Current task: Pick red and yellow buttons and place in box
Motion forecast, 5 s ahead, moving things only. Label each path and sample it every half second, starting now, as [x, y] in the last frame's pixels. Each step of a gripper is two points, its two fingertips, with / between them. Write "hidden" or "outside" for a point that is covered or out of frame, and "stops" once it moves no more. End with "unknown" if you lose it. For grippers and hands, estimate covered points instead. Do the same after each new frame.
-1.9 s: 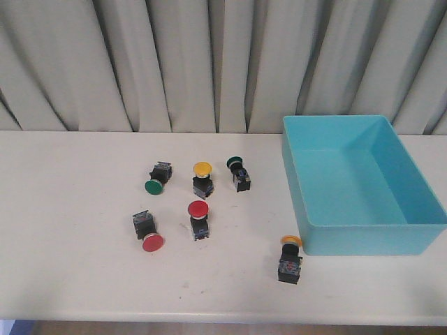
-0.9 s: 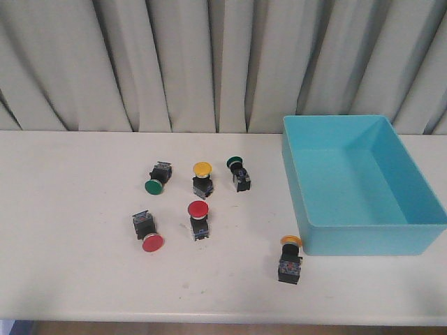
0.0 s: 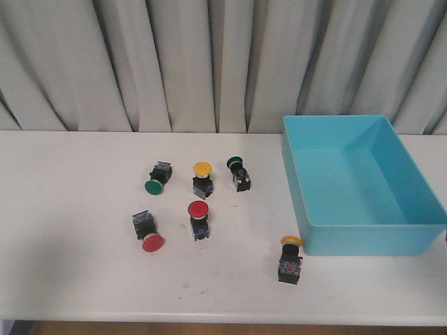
red push button: [199, 219] [199, 219] [199, 219] [199, 219] [199, 219] [199, 219] [199, 219] [199, 219] [200, 214] [198, 186] [188, 151]
robot's left gripper: outside outside outside [17, 206]/[53, 227] [140, 196]/[156, 222] [201, 190]/[212, 216] [207, 200]/[214, 225] [207, 210]/[212, 229] [207, 214]/[211, 228] [205, 175]/[213, 189] [193, 137]/[206, 150]
robot's right gripper: outside [440, 234]/[440, 234] [423, 234]/outside [418, 234]/outside [418, 234]/outside [418, 234]/outside [418, 238]/outside stops

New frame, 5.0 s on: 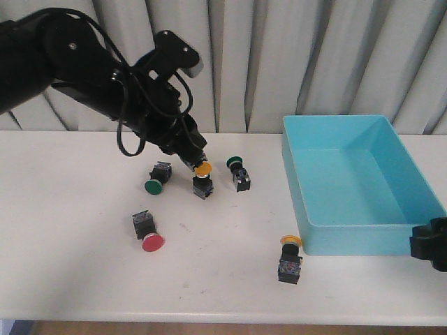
red push button: [187, 148] [156, 188] [173, 216] [212, 225] [225, 225] [225, 225] [225, 225] [225, 225] [225, 225] [231, 221] [287, 192]
robot's left gripper: [190, 133]/[203, 146] [137, 164]/[156, 174] [155, 216]/[172, 225] [213, 215]/[227, 219] [217, 214]/[230, 218] [217, 214]/[230, 218] [217, 214]/[230, 218] [217, 214]/[230, 218] [217, 213]/[231, 217] [217, 214]/[232, 218] [209, 220]/[234, 233]
robot's right gripper: [421, 239]/outside [421, 239]/outside [421, 239]/outside [417, 240]/outside [404, 249]/[440, 242] [320, 265]/[340, 233] [238, 264]/[249, 224] [226, 252]/[236, 217] [226, 246]/[233, 223] [226, 249]/[233, 226] [252, 235]/[259, 216]

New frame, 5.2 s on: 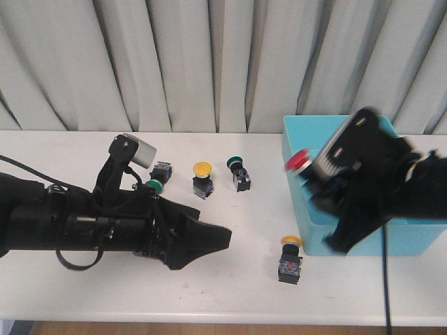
red push button: [314, 179] [377, 170] [375, 195] [365, 208] stops
robot's left gripper: [203, 222]/[225, 238] [199, 234]/[217, 255] [199, 235]/[217, 256] [199, 235]/[217, 256] [199, 235]/[217, 256] [195, 227]/[214, 247] [182, 215]/[203, 234] [163, 155]/[188, 172] [192, 139]/[212, 158] [198, 145]/[215, 165] [180, 156]/[200, 169]
robot's right gripper: [316, 201]/[327, 187] [389, 188]/[405, 187] [363, 216]/[377, 215] [360, 223]/[374, 222] [356, 223]/[376, 222] [392, 157]/[418, 155] [427, 210]/outside [426, 240]/outside stops

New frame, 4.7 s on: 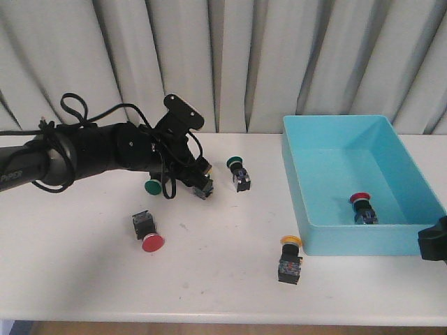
yellow push button: [203, 180] [203, 180] [203, 180] [203, 181] [203, 177] [202, 158] [192, 200] [221, 220] [209, 208] stops
robot's left gripper: [191, 152]/[210, 168] [183, 158]/[204, 171] [203, 163]/[222, 174] [205, 172]/[220, 180] [205, 173]/[218, 179] [202, 135]/[217, 139] [187, 188]/[203, 187] [219, 209]/[231, 207] [205, 199]/[217, 196] stops
robot's right gripper: [426, 242]/outside [426, 242]/outside [426, 242]/outside [426, 242]/outside [426, 242]/outside [426, 242]/outside [426, 242]/outside [426, 242]/outside [426, 242]/outside [382, 223]/[407, 215] [279, 250]/[295, 220]

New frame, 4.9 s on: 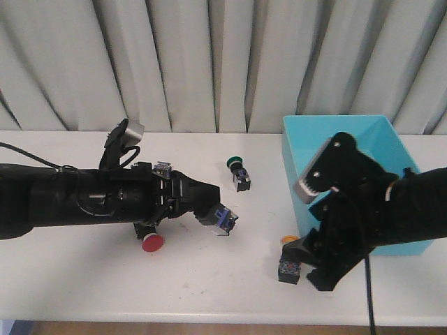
yellow push button: [210, 209] [210, 209] [210, 209] [210, 209] [233, 210] [329, 199] [364, 181] [343, 189] [334, 207] stops
robot's left gripper: [206, 199]/[217, 196] [206, 199]/[218, 196] [206, 199]/[218, 196] [207, 200]/[218, 196] [205, 205]/[224, 201] [201, 207]/[220, 205] stops
robot's right gripper: [298, 246]/[316, 218] [215, 245]/[230, 210] [210, 232]/[224, 205] [212, 229]/[221, 212] [215, 231]/[225, 214] [324, 217]/[336, 206] [376, 197]/[392, 195] [329, 197]/[342, 195] [327, 224]/[340, 222] [323, 223]/[343, 220] [338, 175]/[361, 171]

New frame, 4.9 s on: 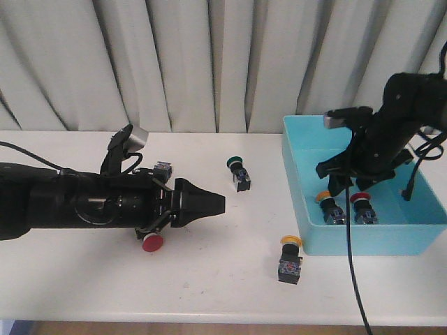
robot's left gripper: [201, 208]/[221, 206] [201, 208]/[221, 206] [194, 214]/[214, 219] [164, 200]/[165, 200] [162, 197]/[162, 197] [156, 197]/[156, 197] [25, 195]/[25, 195] outside outside stops
robot's right gripper: [331, 194]/[352, 190] [378, 176]/[405, 172] [406, 246]/[428, 243] [417, 244]/[418, 244] [417, 245]/[417, 245] [417, 245]/[417, 245] [417, 246]/[417, 246] [417, 247]/[417, 247] [417, 249]/[417, 249] [417, 249]/[417, 249] outside

